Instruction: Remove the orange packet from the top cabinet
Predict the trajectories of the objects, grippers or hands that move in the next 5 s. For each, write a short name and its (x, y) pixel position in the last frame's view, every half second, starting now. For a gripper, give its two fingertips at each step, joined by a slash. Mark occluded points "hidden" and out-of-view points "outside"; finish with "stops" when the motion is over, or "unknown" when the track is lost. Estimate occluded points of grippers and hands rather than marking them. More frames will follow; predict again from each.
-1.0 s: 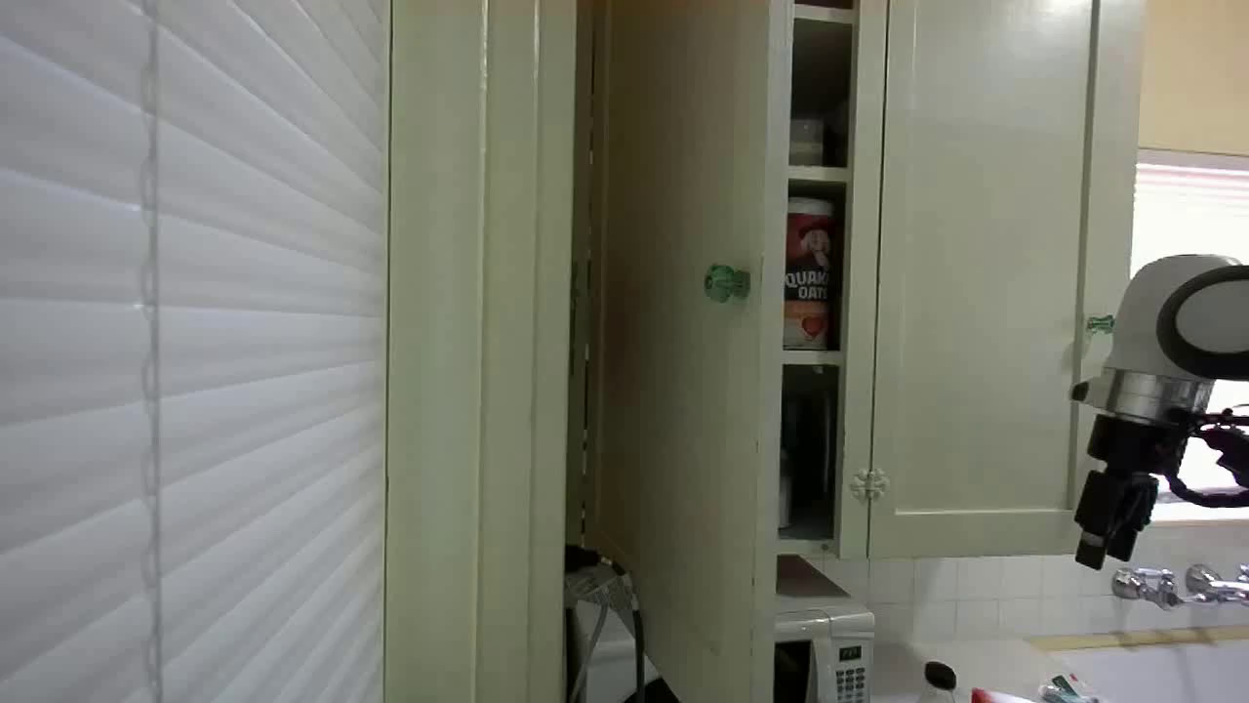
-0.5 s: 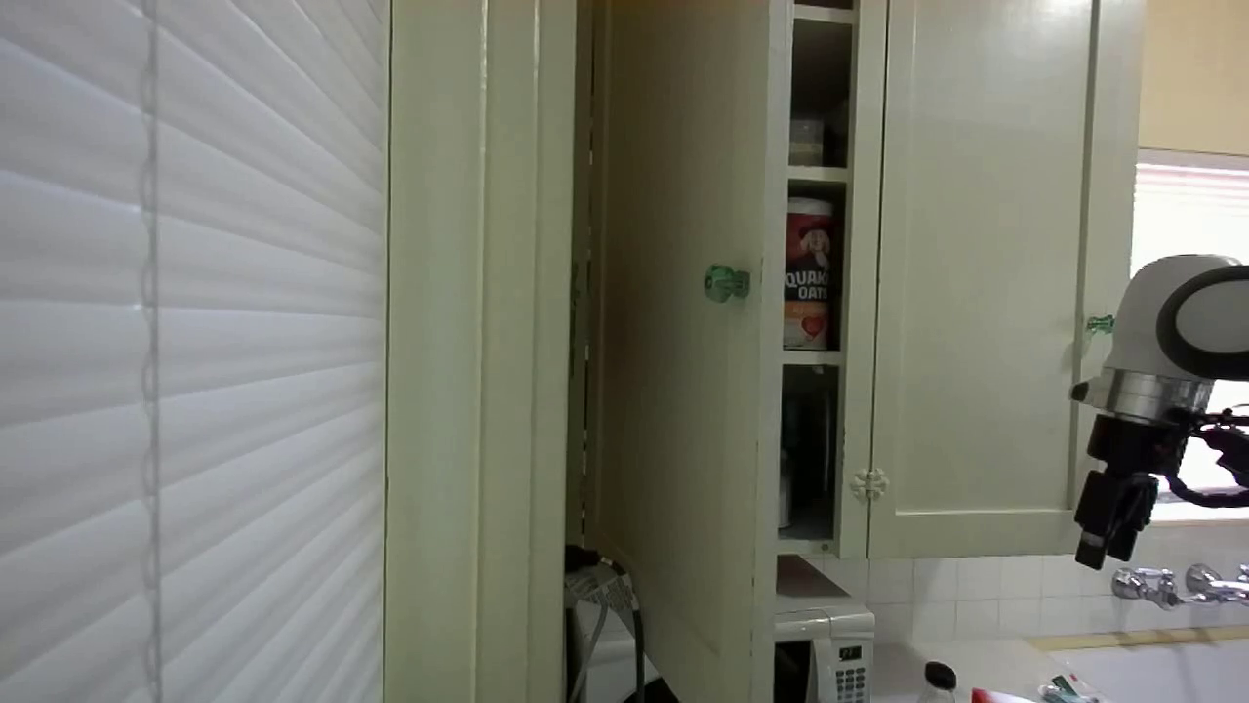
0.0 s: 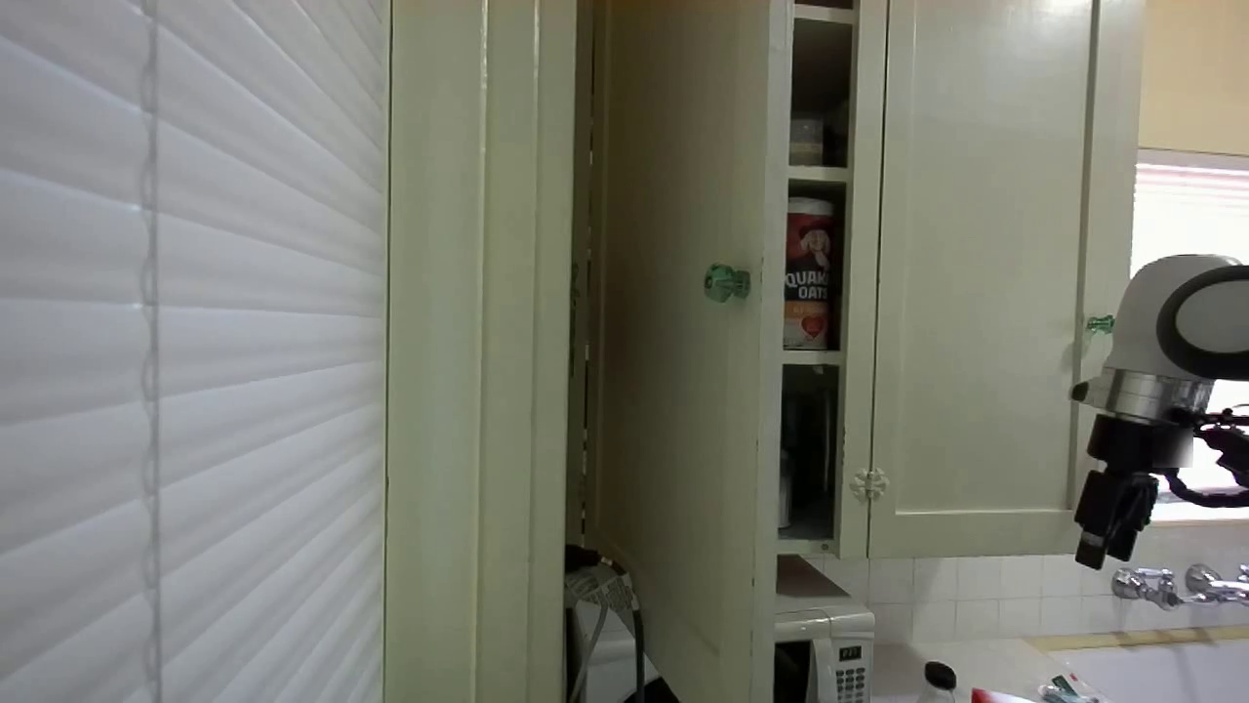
gripper: (1115, 558)/(1090, 567) (1115, 558)/(1090, 567) (1115, 558)/(1090, 567) (1115, 558)/(1090, 567) (1082, 511)/(1053, 519) (1018, 411)/(979, 416) (966, 309)/(923, 309) (914, 223)/(868, 221) (891, 188)/(843, 179) (892, 188)/(844, 179) (873, 167)/(823, 159)

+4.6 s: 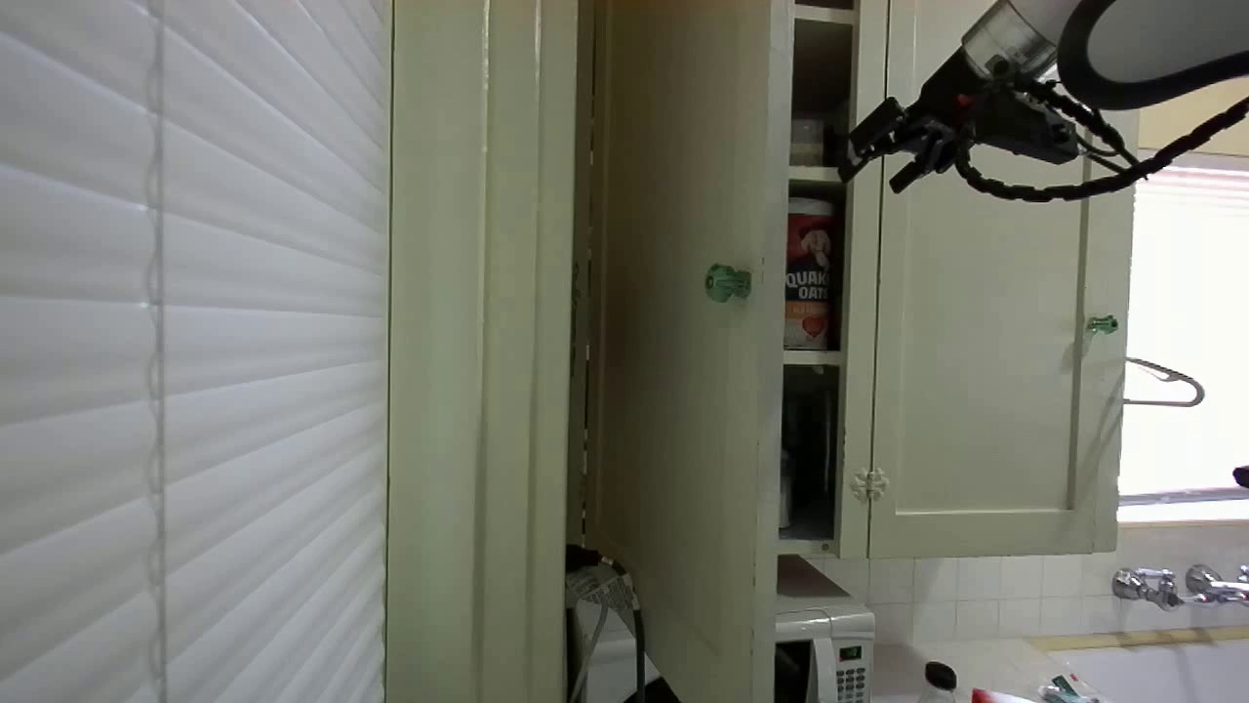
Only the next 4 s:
gripper: (892, 188)/(844, 179) (864, 157)/(813, 148) (837, 110)/(784, 96) (792, 99)/(741, 77) (772, 107)/(721, 87) (778, 109)/(725, 96) (795, 104)/(741, 94) (782, 91)/(735, 80) (752, 71)/(737, 67)

